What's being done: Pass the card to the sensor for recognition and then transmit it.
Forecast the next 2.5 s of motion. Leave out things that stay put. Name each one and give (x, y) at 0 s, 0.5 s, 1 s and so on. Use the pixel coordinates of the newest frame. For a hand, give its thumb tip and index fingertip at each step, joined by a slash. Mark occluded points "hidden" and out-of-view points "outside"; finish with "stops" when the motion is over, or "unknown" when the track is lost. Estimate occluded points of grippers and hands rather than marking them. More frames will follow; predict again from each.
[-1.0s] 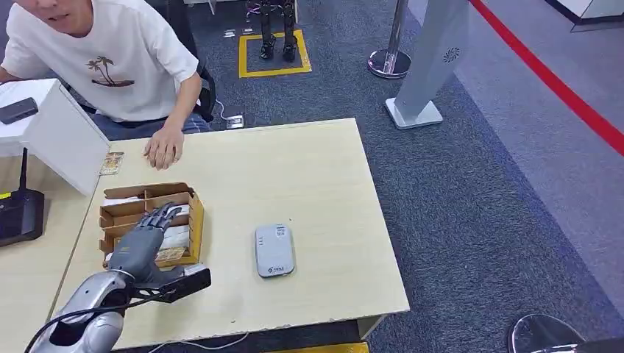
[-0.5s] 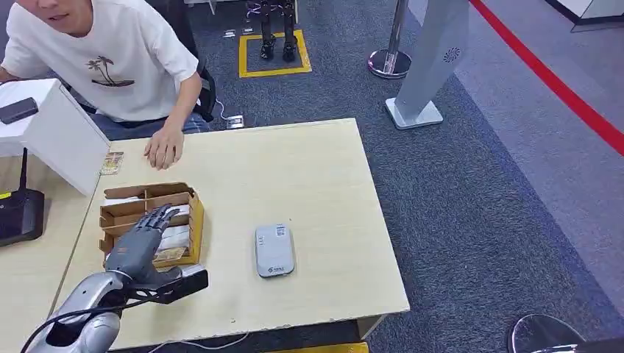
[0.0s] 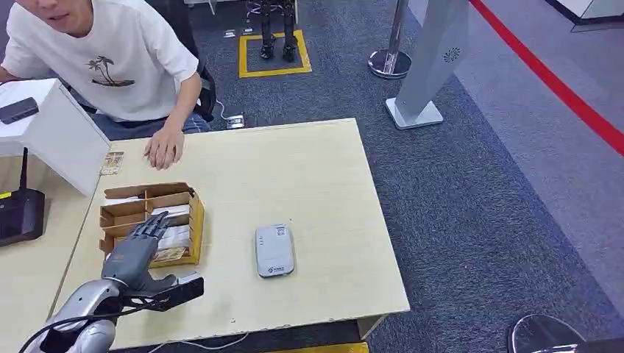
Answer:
tan printed card: (170, 255) (170, 255) (169, 254) (162, 246) (136, 220) (110, 194)
left hand (gray robot hand): (174, 278)/(170, 219) (172, 271)/(172, 223) (171, 256)/(174, 247) (166, 248)/(166, 239) (140, 223)/(137, 214) (114, 197)/(109, 189)
hand (human hand) on the right: (145, 154)/(153, 166) (145, 154)/(153, 166) (145, 155)/(153, 166) (143, 157)/(152, 169) (131, 169)/(148, 183) (119, 181)/(143, 197)

